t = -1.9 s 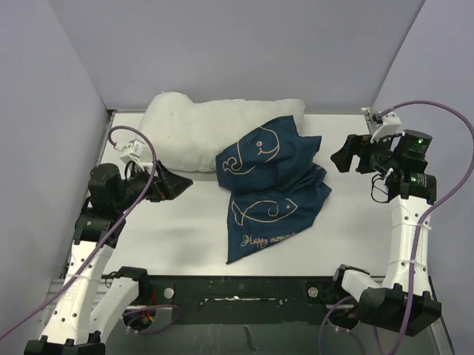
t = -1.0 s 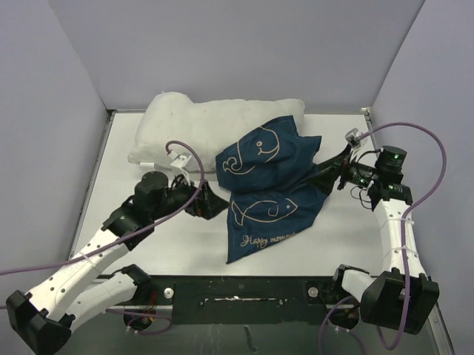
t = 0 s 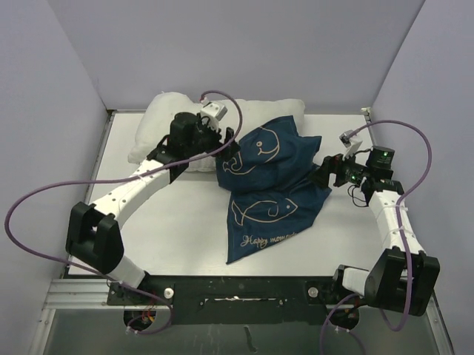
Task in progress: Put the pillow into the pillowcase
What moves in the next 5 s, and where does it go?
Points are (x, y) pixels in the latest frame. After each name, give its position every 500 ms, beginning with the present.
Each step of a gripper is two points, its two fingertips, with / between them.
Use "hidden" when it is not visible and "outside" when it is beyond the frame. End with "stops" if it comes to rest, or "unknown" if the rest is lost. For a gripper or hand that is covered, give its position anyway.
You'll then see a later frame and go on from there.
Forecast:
dark blue pillowcase: (270, 187) (270, 187) (270, 188) (304, 174) (302, 201) (292, 218) (286, 225) (286, 224) (290, 196) (290, 187) (290, 186)
robot's left gripper: (222, 137)/(239, 147) (236, 135)/(253, 146) (250, 134)/(250, 135) (260, 122)/(260, 122) (216, 156)/(228, 164) (216, 208)/(229, 210) (218, 230)/(238, 235) (232, 235)/(247, 238) (234, 198)/(234, 198) (214, 200)/(226, 204) (219, 187)/(236, 191)
robot's right gripper: (308, 176)/(326, 168) (309, 151)/(325, 145) (304, 149)/(305, 148) (344, 100)/(345, 99) (271, 203)/(271, 199) (296, 204)/(305, 177) (294, 191)/(307, 172) (292, 183)/(293, 182) (319, 107)/(320, 105) (319, 172)/(327, 165) (312, 173)/(328, 151)

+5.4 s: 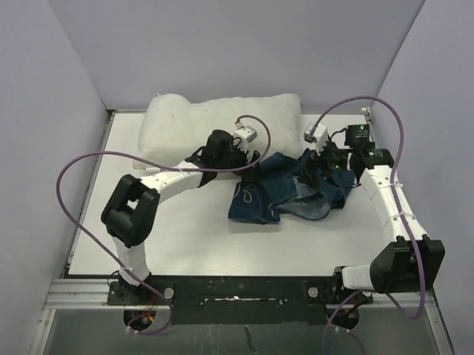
dark blue pillowcase: (290, 186) (289, 186) (290, 178) (300, 167) (293, 193) (252, 223) (241, 230) (241, 229) (242, 226) stops
robot's left gripper: (248, 162)/(263, 172) (261, 169)/(262, 169) (236, 143)/(236, 143) (250, 163)/(250, 164) (246, 164)/(247, 164) (186, 196)/(186, 196) (188, 197)/(189, 197) (188, 197)/(189, 197) (188, 195)/(189, 195) (189, 181)/(190, 181) (190, 183)/(190, 183)
robot's right gripper: (298, 179)/(312, 158) (315, 180)/(317, 177) (338, 138)/(339, 137) (353, 109)/(355, 107) (343, 96)/(346, 94) (308, 164)/(325, 148) (299, 199)/(313, 182) (299, 197)/(308, 181) (305, 191)/(306, 190) (301, 183)/(311, 161) (299, 198)/(303, 184)

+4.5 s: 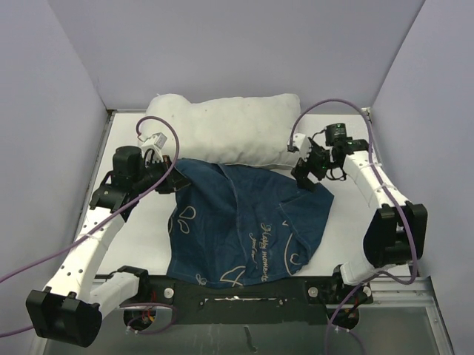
dark blue pillowcase: (243, 223) (243, 223) (246, 200) (265, 136) (285, 166) (287, 194) (277, 214) (274, 220) (276, 218) (283, 212) (294, 208)
robot's left gripper: (189, 181)/(190, 181) (190, 183)/(190, 183) (186, 169)/(186, 169) (156, 109)/(157, 109) (200, 173)/(200, 173) (207, 141)/(208, 141) (205, 188)/(209, 188) (187, 182)/(203, 186) (179, 187)/(195, 190) (175, 184)/(190, 186) (183, 193)/(198, 192)
robot's right gripper: (300, 187)/(309, 165) (300, 197)/(303, 185) (315, 156)/(316, 155) (403, 92)/(405, 90) (377, 206)/(378, 205) (394, 198)/(396, 197) (375, 222)/(383, 206) (329, 193)/(341, 177) (329, 189)/(336, 183) (370, 147)/(374, 146) (332, 181)/(340, 157)

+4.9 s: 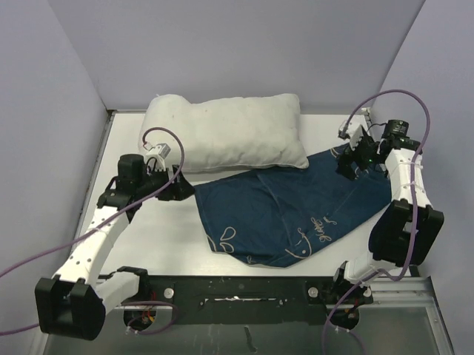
white pillow: (220, 133) (220, 133) (220, 133) (220, 133) (220, 133) (220, 133) (210, 130) (188, 142) (165, 179) (166, 203) (163, 213)
dark blue pillowcase: (293, 209) (295, 206) (299, 203) (292, 208) (285, 212) (285, 213) (285, 213) (285, 213) (285, 213) (288, 215) (293, 219)
robot's left gripper: (181, 189)/(196, 190) (199, 225)/(217, 224) (215, 221)/(217, 220) (201, 179)/(207, 178) (178, 178)/(199, 176) (216, 141)/(236, 158) (237, 130)/(242, 139) (184, 115)/(185, 115) (154, 147)/(156, 148) (180, 193)/(181, 194) (177, 201)/(185, 215)
robot's right gripper: (336, 171)/(350, 151) (308, 253)/(293, 228) (294, 262)/(283, 252) (290, 268)/(279, 257) (272, 202)/(278, 186) (283, 181)/(291, 171) (301, 174)/(308, 163) (301, 176)/(308, 166) (299, 177)/(306, 168) (295, 180)/(301, 171) (285, 188)/(291, 178)

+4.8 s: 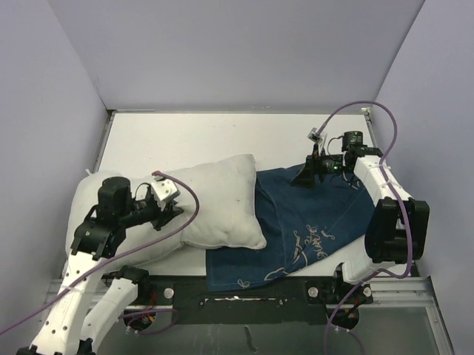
white pillow: (163, 212) (164, 215) (164, 218) (164, 219) (164, 221) (164, 223) (166, 220) (181, 207) (188, 204) stops
dark blue pillowcase: (293, 219) (293, 219) (293, 219) (293, 219) (293, 218) (293, 219) (289, 218) (288, 206) (296, 196) (296, 196) (296, 192)
robot's left gripper: (182, 206)/(184, 209) (176, 172)/(192, 187) (223, 179)/(238, 201) (229, 198)/(231, 203) (232, 208)/(232, 209) (234, 216)/(234, 217) (235, 204)/(235, 205) (247, 181)/(248, 182) (243, 168)/(252, 183) (246, 192)/(254, 217) (255, 210)/(256, 237)
robot's right gripper: (290, 183)/(296, 174) (275, 192)/(283, 183) (270, 199)/(275, 194) (269, 190)/(270, 189) (271, 188)/(273, 186) (270, 179)/(271, 178) (264, 164)/(265, 163) (260, 177)/(261, 176) (293, 170)/(304, 152) (294, 215)/(298, 191) (292, 225)/(294, 205)

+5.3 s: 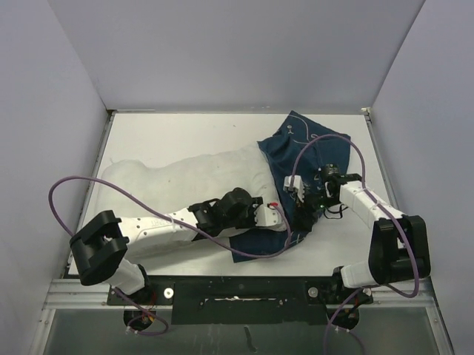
white pillow: (188, 202) (188, 201) (188, 201) (188, 201) (189, 201) (190, 198) (195, 195) (202, 191) (209, 187) (209, 189) (210, 191)
dark blue pillowcase: (296, 184) (297, 182) (297, 182) (297, 183) (295, 185) (290, 190) (290, 184) (293, 173) (295, 163) (293, 168) (294, 173)
robot's left gripper: (253, 206)/(254, 215) (255, 206)/(256, 208) (257, 206)/(257, 208) (254, 206)/(255, 208) (254, 203)/(255, 205) (257, 191)/(258, 192) (267, 180)/(268, 181) (285, 191)/(286, 191) (266, 162)/(268, 162) (258, 158)/(259, 158) (269, 178)/(282, 184)
robot's right gripper: (290, 229)/(292, 212) (293, 221)/(299, 209) (292, 211)/(293, 210) (284, 208)/(291, 199) (285, 203)/(286, 202) (276, 208)/(275, 206) (271, 196)/(271, 195) (282, 183)/(283, 182) (283, 176)/(284, 175) (267, 180)/(267, 179) (294, 192)/(298, 181)

